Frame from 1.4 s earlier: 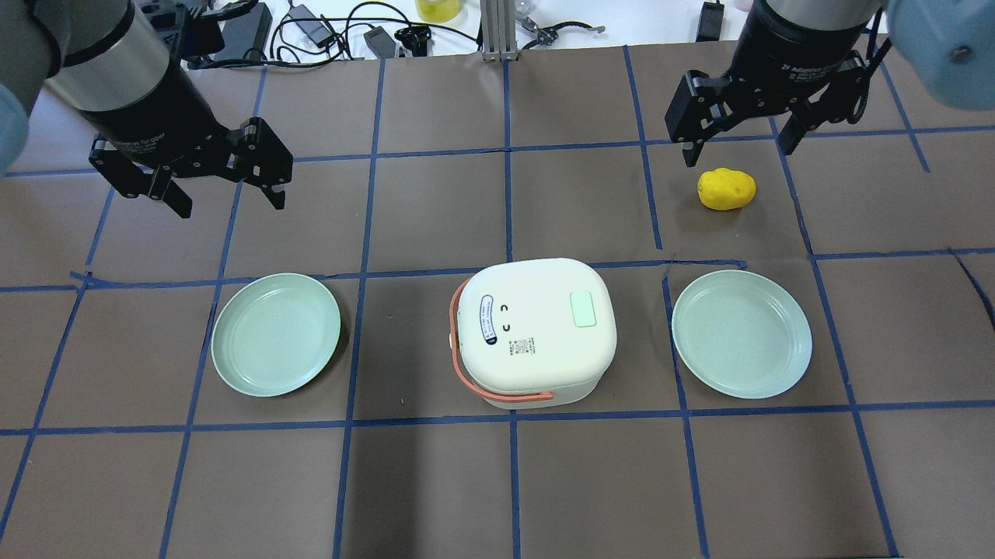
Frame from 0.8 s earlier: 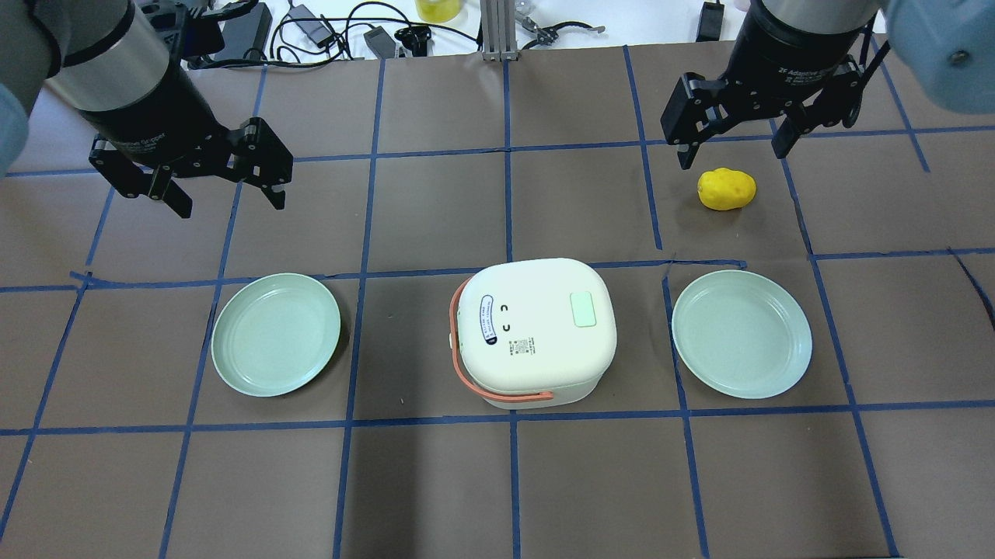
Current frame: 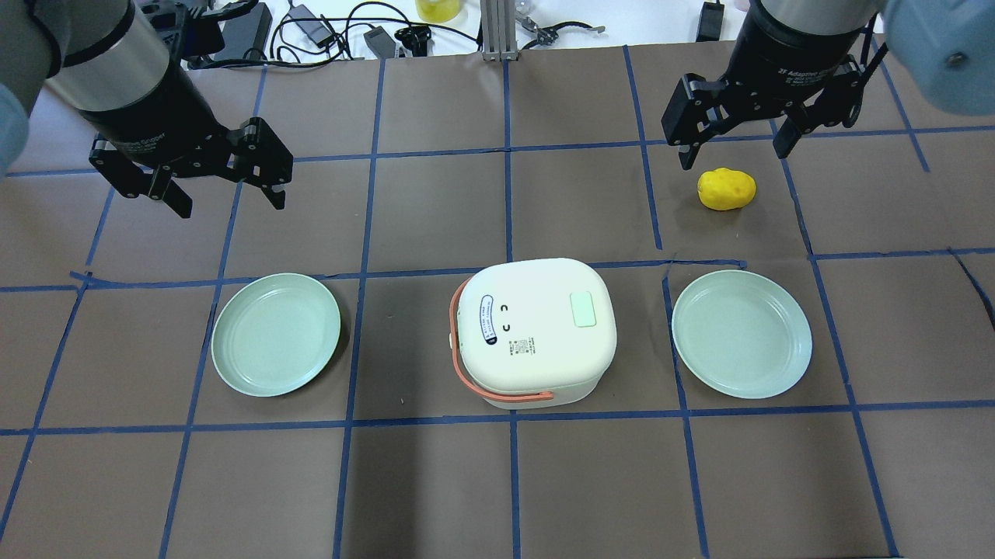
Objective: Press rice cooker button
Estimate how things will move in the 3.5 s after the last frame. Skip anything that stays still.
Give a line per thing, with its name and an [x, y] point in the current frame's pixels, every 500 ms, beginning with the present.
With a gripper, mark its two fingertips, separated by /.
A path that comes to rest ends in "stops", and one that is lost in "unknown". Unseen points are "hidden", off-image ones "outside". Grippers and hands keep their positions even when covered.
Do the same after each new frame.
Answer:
white rice cooker lid: [536, 325] [536, 325] [536, 325] [536, 325] [537, 325] [538, 323] [518, 316] [473, 304]
robot's right gripper: [689, 160]/[777, 150] [685, 177]/[759, 168] [652, 267]/[661, 266] [607, 302]/[607, 302] [593, 307]/[593, 307] [591, 300]/[594, 299] [590, 256]/[634, 248] [667, 178]/[752, 164]

